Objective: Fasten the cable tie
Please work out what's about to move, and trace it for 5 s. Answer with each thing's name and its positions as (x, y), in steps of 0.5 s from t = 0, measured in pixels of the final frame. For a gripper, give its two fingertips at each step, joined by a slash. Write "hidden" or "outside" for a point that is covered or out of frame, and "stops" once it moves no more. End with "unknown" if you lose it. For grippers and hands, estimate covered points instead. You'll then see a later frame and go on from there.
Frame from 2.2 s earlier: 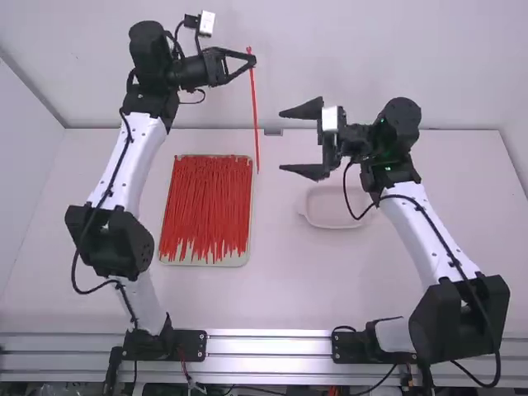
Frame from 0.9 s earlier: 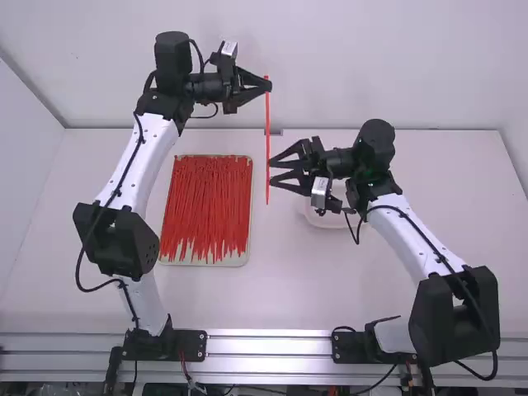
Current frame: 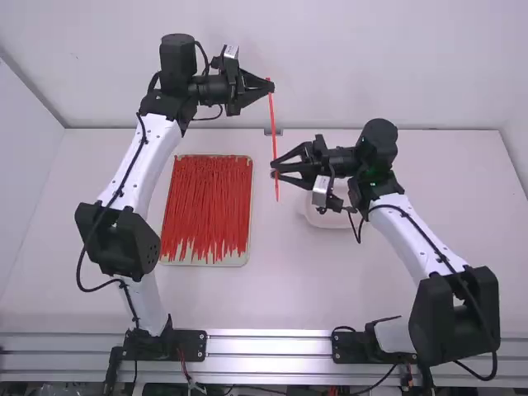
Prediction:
robot's left gripper: (274, 86)/(274, 86) (274, 86)/(274, 86) (274, 88)/(274, 88) (275, 97)/(275, 97) (276, 105)/(276, 105) (276, 116)/(276, 116) stops
robot's right gripper: (272, 174)/(272, 166) (273, 169)/(273, 169) (273, 169)/(273, 169) (268, 172)/(268, 172) (268, 164)/(268, 164) (268, 158)/(268, 158) (269, 150)/(269, 150) (270, 147)/(270, 147) (264, 148)/(264, 148) (265, 144)/(265, 144) (267, 143)/(267, 143)

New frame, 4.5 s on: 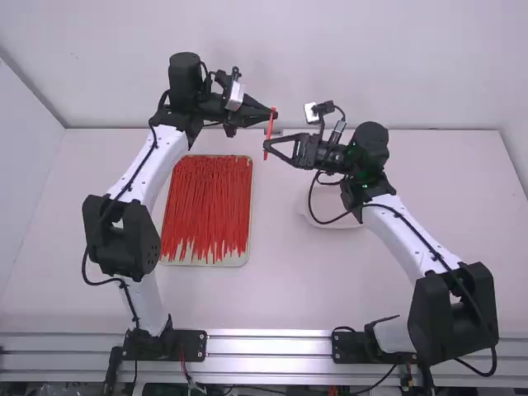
red cable tie: (269, 133) (270, 132) (272, 132) (273, 132) (274, 131) (277, 130) (282, 129) (286, 128) (289, 127) (293, 126) (292, 134)
robot's left gripper: (277, 115)/(277, 115) (277, 115)/(277, 115) (282, 114)/(282, 114) (282, 114)/(282, 114) (282, 114)/(282, 114) (285, 117)/(285, 117) (287, 118)/(287, 118) (292, 118)/(292, 118) (293, 119)/(293, 119) (299, 122)/(299, 122) (296, 124)/(296, 124)
robot's right gripper: (265, 144)/(265, 144) (267, 143)/(267, 143) (268, 142)/(268, 142) (270, 141)/(270, 141) (271, 139)/(271, 139) (275, 134)/(275, 134) (282, 131)/(282, 131) (287, 127)/(287, 127) (289, 125)/(289, 125) (295, 120)/(295, 120) (300, 117)/(302, 120)

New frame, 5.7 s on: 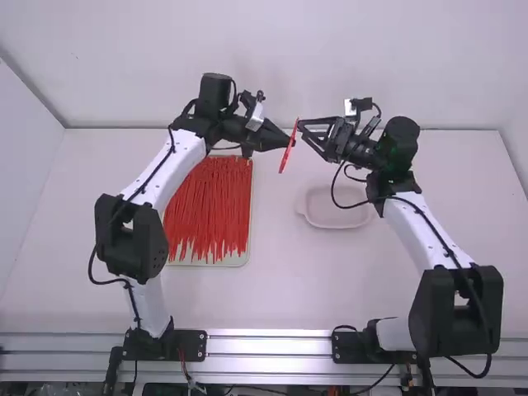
red cable tie: (290, 148) (292, 150) (292, 151) (295, 150) (301, 144) (309, 130) (315, 121) (318, 110) (309, 96) stops
robot's left gripper: (295, 143)/(295, 143) (298, 146)/(298, 146) (298, 146)/(298, 146) (300, 147)/(300, 147) (304, 151)/(304, 151) (307, 159)/(307, 159) (310, 162)/(310, 162) (311, 147)/(311, 147) (306, 131)/(306, 131) stops
robot's right gripper: (299, 125)/(303, 134) (296, 129)/(297, 130) (296, 130)/(296, 130) (297, 128)/(297, 128) (307, 116)/(307, 116) (313, 96)/(313, 96) (324, 80)/(324, 80) (320, 93)/(329, 104) (307, 108)/(316, 116) (299, 111)/(305, 114) (302, 112)/(302, 112)

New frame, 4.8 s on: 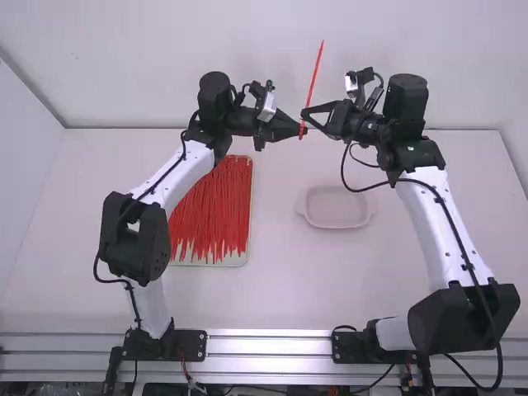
red cable tie: (311, 93) (314, 101) (324, 128) (332, 151) (338, 171) (343, 184) (343, 185) (344, 186) (333, 202) stops
robot's left gripper: (307, 131)/(307, 131) (304, 105)/(308, 136) (264, 124)/(275, 133) (256, 154)/(272, 159) (246, 168)/(264, 175) (245, 174)/(263, 180) (245, 175)/(263, 181) (246, 175)/(263, 181) (245, 174)/(263, 180) (224, 168)/(245, 174) (209, 165)/(231, 169)
robot's right gripper: (302, 113)/(302, 113) (303, 116)/(303, 116) (318, 142)/(318, 142) (323, 161)/(323, 161) (328, 184)/(328, 184) (337, 196)/(337, 196) (341, 194)/(341, 194) (337, 197)/(337, 197) (325, 194)/(349, 201) (330, 192)/(361, 202) (355, 190)/(383, 199)

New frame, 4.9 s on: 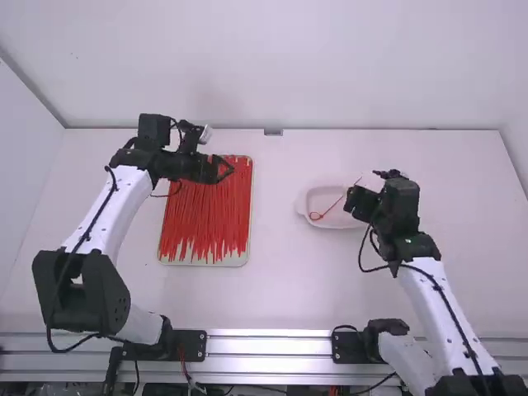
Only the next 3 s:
robot's left gripper: (212, 165)/(234, 170) (198, 163)/(217, 167) (175, 165)/(187, 167) (172, 202)/(172, 202) (174, 226)/(174, 226) (175, 231)/(175, 231) unknown
robot's right gripper: (348, 188)/(377, 198) (365, 202)/(387, 205) (365, 236)/(374, 236) (374, 231)/(374, 231) (379, 225)/(379, 225) (379, 225)/(379, 225) unknown

